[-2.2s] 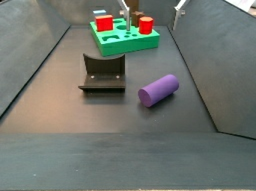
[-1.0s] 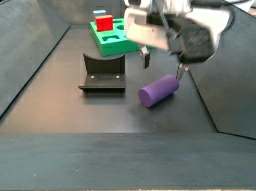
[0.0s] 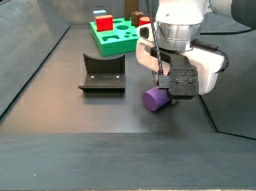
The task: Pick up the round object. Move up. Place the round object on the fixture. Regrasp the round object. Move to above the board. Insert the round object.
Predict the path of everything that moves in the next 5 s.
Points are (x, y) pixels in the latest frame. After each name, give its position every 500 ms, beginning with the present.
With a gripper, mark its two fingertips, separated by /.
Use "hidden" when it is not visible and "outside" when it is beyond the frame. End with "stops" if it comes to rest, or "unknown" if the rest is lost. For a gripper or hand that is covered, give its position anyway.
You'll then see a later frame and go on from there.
purple cylinder: (162, 95) (165, 94) (165, 91) (166, 82) (169, 67) (174, 48) (174, 31) (161, 25) (144, 24) (130, 22) (118, 19)
gripper: (160, 93)/(170, 100) (162, 94)/(173, 100) (161, 93)/(172, 99) (163, 81)/(175, 87) (165, 70)/(177, 76) (168, 53)/(182, 59) (173, 33)/(189, 38) (154, 30)/(169, 33) (135, 29)/(151, 31) (122, 29)/(137, 30) (110, 19)/(125, 21)

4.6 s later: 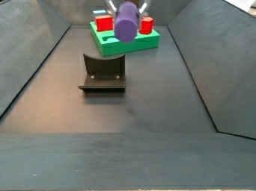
purple cylinder: (127, 22) (115, 18) (109, 21) (104, 28) (105, 55) (103, 64) (102, 66) stops
gripper: (119, 26)/(134, 27) (107, 19)/(123, 20) (97, 17)/(113, 18) (97, 25)/(112, 25) (98, 51)/(112, 50) (97, 64)/(110, 64) (90, 64)/(117, 63) (85, 47)/(115, 46) (83, 25)/(115, 22) (85, 7)/(117, 2) (84, 8)/(117, 3)

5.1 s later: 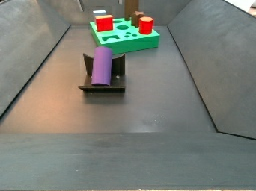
purple cylinder: (102, 66) (102, 66) (102, 66) (102, 66) (102, 66) (102, 66) (102, 63) (102, 51) (101, 30) (100, 8) hidden
gripper: (84, 9)/(117, 3) (84, 10)/(117, 4) (83, 7)/(119, 4) (83, 5)/(119, 3) (87, 23)/(121, 20) (91, 48)/(121, 45) (91, 65)/(120, 62) (97, 53)/(110, 52) (95, 29)/(109, 27) (92, 2)/(108, 0) outside

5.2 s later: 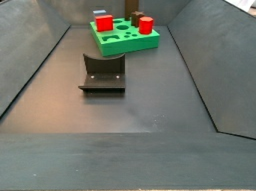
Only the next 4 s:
purple cylinder: hidden hidden hidden hidden hidden hidden (121, 2) (121, 10) (122, 16)
gripper: outside outside outside outside outside outside outside (116, 8)/(125, 8) (117, 9)/(126, 9)

